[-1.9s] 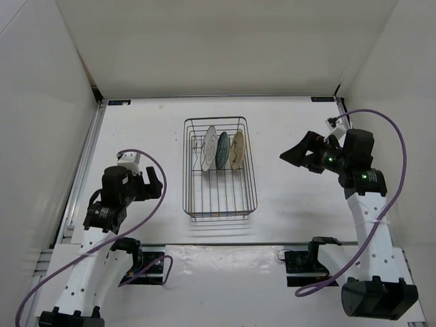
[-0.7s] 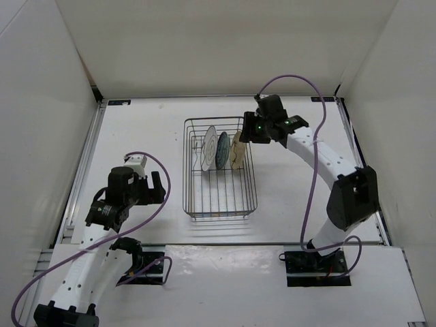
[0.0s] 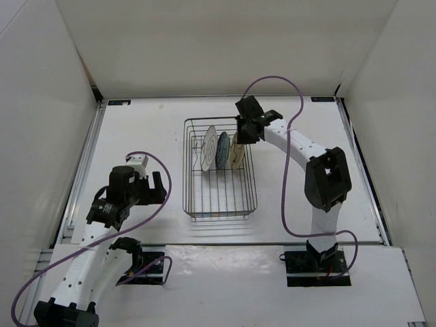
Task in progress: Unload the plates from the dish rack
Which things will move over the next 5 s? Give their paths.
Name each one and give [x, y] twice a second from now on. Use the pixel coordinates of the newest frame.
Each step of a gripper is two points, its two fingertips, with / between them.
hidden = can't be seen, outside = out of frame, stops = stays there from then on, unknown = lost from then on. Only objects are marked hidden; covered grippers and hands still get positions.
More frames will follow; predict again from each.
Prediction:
beige plate: [237, 150] [238, 130] [264, 144] [284, 162] [283, 172] stops
teal patterned plate: [222, 151] [215, 150] [213, 150] [213, 150] [213, 150] [213, 150] [213, 150] [210, 150] [212, 150] [212, 150] [217, 146]
white plate with dark rim: [209, 148] [202, 149] [199, 149] [199, 149] [199, 149] [199, 149] [199, 149] [199, 149] [199, 149] [199, 149] [203, 147]
robot's right gripper: [240, 142]/[243, 142] [243, 128]/[244, 128] [280, 121]/[281, 121] [297, 161]/[298, 162] [295, 172]/[304, 177] [284, 141]/[299, 147] [221, 133]/[236, 131] [214, 147]/[229, 144] [215, 142]/[230, 140] [212, 146]/[222, 144] [222, 146]/[223, 146]

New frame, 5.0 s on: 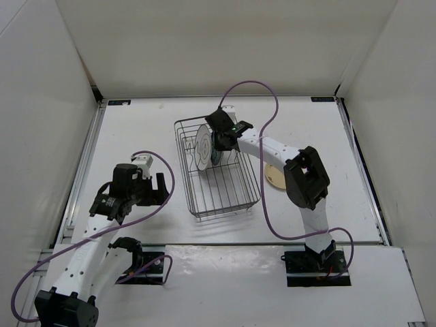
teal patterned plate: [217, 146] [223, 139] [273, 147] [291, 160] [286, 169] stops
white plate with dark rim: [203, 147] [208, 144] [208, 144] [208, 144] [208, 144] [208, 144] [208, 144] [208, 144] [208, 144] [209, 144] [213, 140]
robot's right gripper: [222, 146]/[223, 146] [229, 137]/[230, 137] [277, 115]/[278, 116] [292, 165]/[293, 166] [285, 169]/[290, 177] [292, 157]/[306, 171] [290, 171]/[301, 181] [235, 133]/[251, 134] [207, 130]/[224, 128] [214, 133]/[219, 133] [220, 128]/[220, 128]

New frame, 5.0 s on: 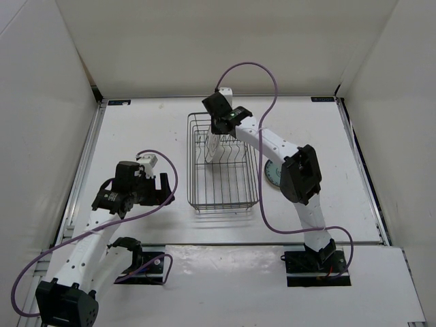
beige plate: [283, 172] [283, 172] [283, 172] [283, 172] [283, 172] [283, 172] [283, 171] [280, 167] [278, 163] stops
teal patterned plate: [283, 171] [283, 171] [283, 171] [283, 171] [283, 171] [283, 171] [283, 171] [280, 166] [278, 162] stops
white plate with dark rim: [213, 140] [224, 122] [258, 142] [301, 193] [308, 216] [307, 213] [303, 204] [296, 195] [296, 192] [293, 196] [287, 202]
robot's right gripper: [220, 128]/[220, 128] [229, 107]/[229, 107] [264, 129]/[264, 129] [325, 182]/[325, 182] [323, 215]/[323, 215] [326, 213]/[326, 213] [319, 207]/[319, 207] [312, 201]/[312, 202] [311, 194]/[311, 194] [309, 205]/[309, 205] [300, 207]/[304, 216]

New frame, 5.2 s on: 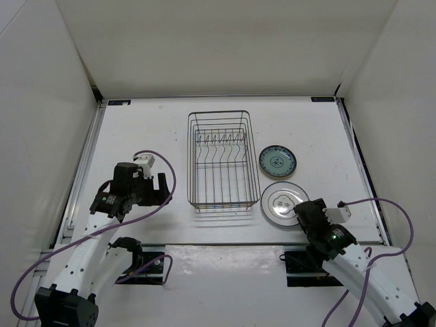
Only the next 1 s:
robot's right gripper: [299, 206]/[305, 218] [300, 202]/[315, 217] [287, 181]/[311, 180]

